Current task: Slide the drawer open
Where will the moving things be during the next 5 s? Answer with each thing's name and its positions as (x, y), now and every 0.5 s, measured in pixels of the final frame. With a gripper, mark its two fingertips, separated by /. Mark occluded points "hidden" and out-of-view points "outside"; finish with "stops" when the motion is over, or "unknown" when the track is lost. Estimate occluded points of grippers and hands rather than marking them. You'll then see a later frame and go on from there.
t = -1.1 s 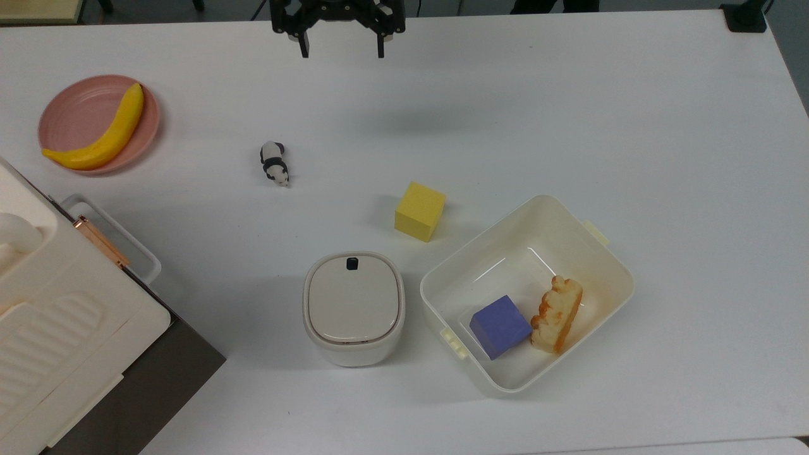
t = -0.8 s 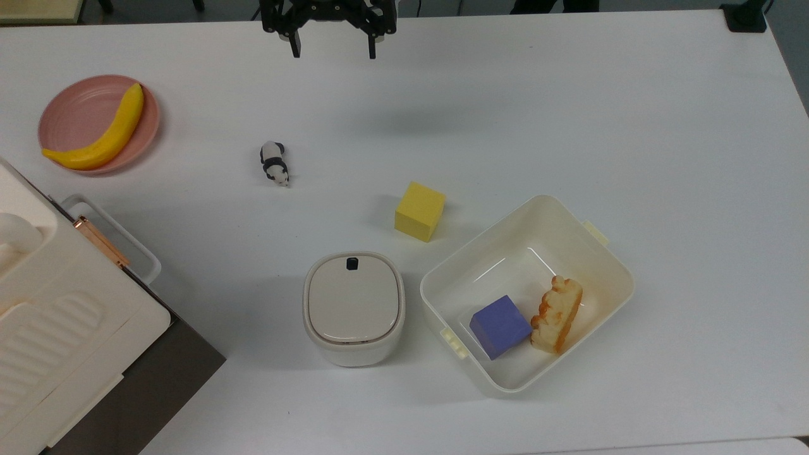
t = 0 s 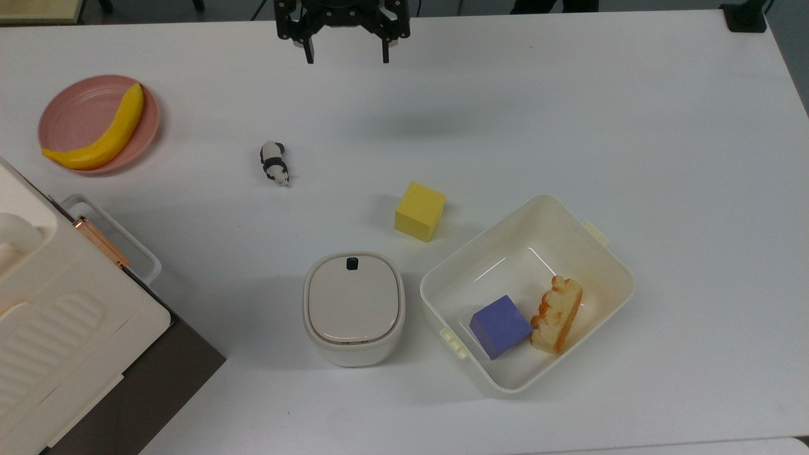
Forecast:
gripper: (314, 59)/(383, 58) (325, 60)/(392, 59) (331, 66)/(387, 65) (334, 82)/(386, 81) (337, 126)/(385, 125) (231, 164)/(281, 150) (180, 208)/(226, 193) (107, 229)/(157, 220) (92, 238)/(138, 231) (93, 238)/(136, 231) (111, 239)/(152, 231)

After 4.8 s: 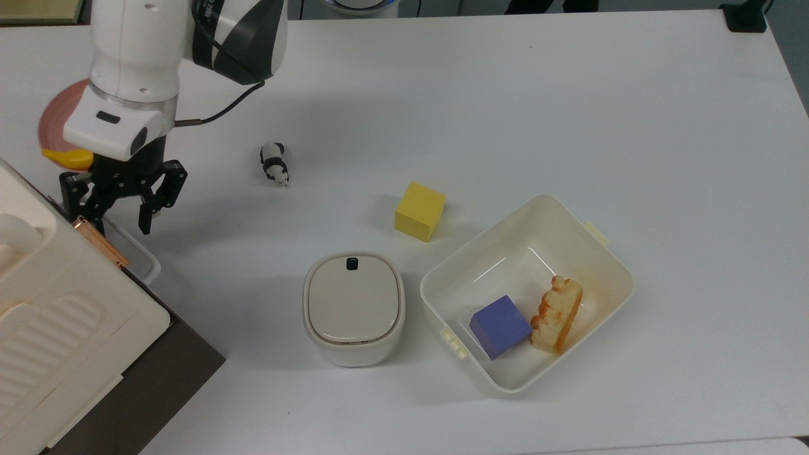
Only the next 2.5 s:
brown wooden drawer with white handle: (53, 298) (54, 297) (74, 280) (105, 253) (131, 231) (131, 231)
gripper: (99, 238)/(141, 231) (112, 239)/(150, 231) (134, 226)/(155, 220) (187, 188)/(193, 185) (206, 184)/(243, 165) (214, 164)/(274, 140)

